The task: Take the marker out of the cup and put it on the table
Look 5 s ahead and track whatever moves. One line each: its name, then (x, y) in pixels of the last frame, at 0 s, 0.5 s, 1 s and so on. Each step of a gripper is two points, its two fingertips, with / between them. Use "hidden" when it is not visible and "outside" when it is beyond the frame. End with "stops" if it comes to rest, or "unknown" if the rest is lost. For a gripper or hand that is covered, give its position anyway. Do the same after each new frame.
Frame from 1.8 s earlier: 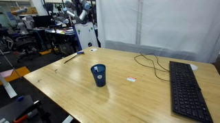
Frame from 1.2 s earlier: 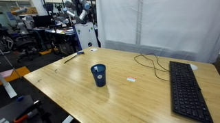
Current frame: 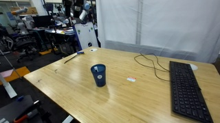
gripper: (77, 18)/(69, 17) (79, 24)/(75, 21) (79, 28)/(79, 24) (84, 37)/(90, 31) (86, 47)/(95, 41) (88, 52)/(99, 46) (92, 54)/(100, 46) (93, 57)/(102, 49) (92, 64)/(101, 56) (94, 68)/(101, 62) (96, 68)/(99, 65)

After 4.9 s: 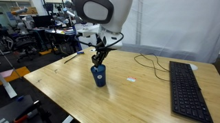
black and white marker: (99, 75) (99, 75) (100, 75) (101, 75) (103, 70) (105, 62) (104, 60) (99, 62) (94, 65) (95, 69) (96, 75)
blue plastic cup: (99, 75) (99, 75) (100, 75) (101, 75) (104, 75) (107, 74) (110, 74) (112, 74) (114, 75) stops
gripper: (96, 68)/(99, 65) (97, 72)/(100, 70) (97, 72)/(101, 69) (97, 72)/(99, 70) (99, 69)/(101, 68) (102, 59)/(104, 57) (98, 45)/(100, 43) (87, 52)/(88, 51) (87, 64)/(87, 62) (87, 68)/(86, 66) (89, 76)/(89, 74)

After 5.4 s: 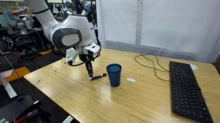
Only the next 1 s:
gripper: (91, 76)/(90, 73) (88, 72)/(88, 64) (88, 47)/(94, 39)

